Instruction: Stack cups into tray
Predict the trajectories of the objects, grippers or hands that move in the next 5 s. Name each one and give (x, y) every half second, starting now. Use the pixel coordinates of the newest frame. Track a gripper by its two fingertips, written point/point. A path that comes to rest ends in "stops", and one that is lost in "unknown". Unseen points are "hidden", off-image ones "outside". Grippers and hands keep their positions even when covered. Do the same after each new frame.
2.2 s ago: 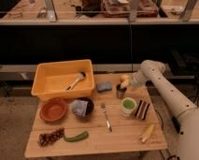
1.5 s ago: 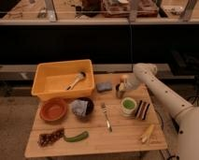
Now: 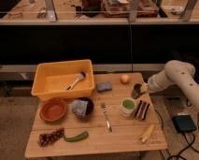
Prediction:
dark metal cup: (137, 91) (147, 93) (149, 93) (141, 92) (133, 93) (132, 95) (130, 99) (130, 100) (130, 102) (129, 106) (129, 107)
robot's right gripper: (143, 93)/(140, 93) (159, 96)/(156, 96) (155, 96)/(152, 96) (147, 94)/(144, 94) (139, 94)/(136, 94) (138, 96)/(135, 96) (136, 99)/(133, 100) (137, 101)/(132, 102) (142, 101)/(127, 103) (143, 101)/(127, 103) (142, 102)/(126, 103)

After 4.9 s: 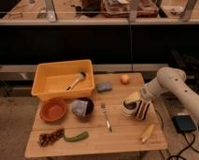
dark metal cup: (129, 107) (129, 107) (129, 107) (129, 106) (128, 107) (124, 109) (124, 107) (125, 93) (120, 75) (109, 69) (95, 65)
white cup with green interior: (129, 108) (128, 108) (129, 107) (129, 107) (127, 108) (124, 110) (124, 108) (125, 94) (119, 77) (108, 70) (95, 66)
robot's right gripper: (142, 101)/(126, 103) (141, 102)/(126, 103) (138, 103)/(128, 103) (138, 104)/(128, 104) (135, 107)/(126, 107) (128, 112)/(124, 112) (130, 109)/(126, 109) (133, 96)/(130, 95) (127, 80)/(123, 79) (118, 72)/(114, 70) (102, 70)/(98, 69)

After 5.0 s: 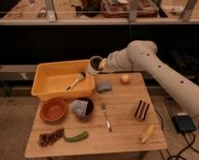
dark metal cup: (95, 65) (77, 63) (72, 63) (72, 62) (71, 62) (68, 62) (67, 65) (63, 69) (61, 71) (62, 72) (64, 74)
white cup with green interior: (95, 66) (77, 64) (72, 64) (72, 63) (71, 63) (68, 63) (67, 66) (63, 70) (61, 71) (62, 73) (64, 75)
robot's right gripper: (102, 70)/(98, 69) (85, 67)/(80, 66) (79, 67)/(75, 66) (80, 67)/(75, 66) (79, 65)/(74, 63) (75, 66)/(71, 65) (74, 68)/(70, 67) (70, 73)/(66, 72) (69, 74)/(63, 73) (74, 75)/(58, 71) (74, 76)/(57, 72)

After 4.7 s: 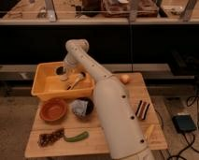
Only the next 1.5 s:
dark metal cup: (62, 73) (65, 75) (67, 77) (67, 77)
white cup with green interior: (62, 73) (65, 76) (67, 78) (67, 78)
robot's right gripper: (75, 75)/(57, 71) (74, 77)/(57, 72) (80, 72)/(61, 68) (89, 71)/(72, 65)

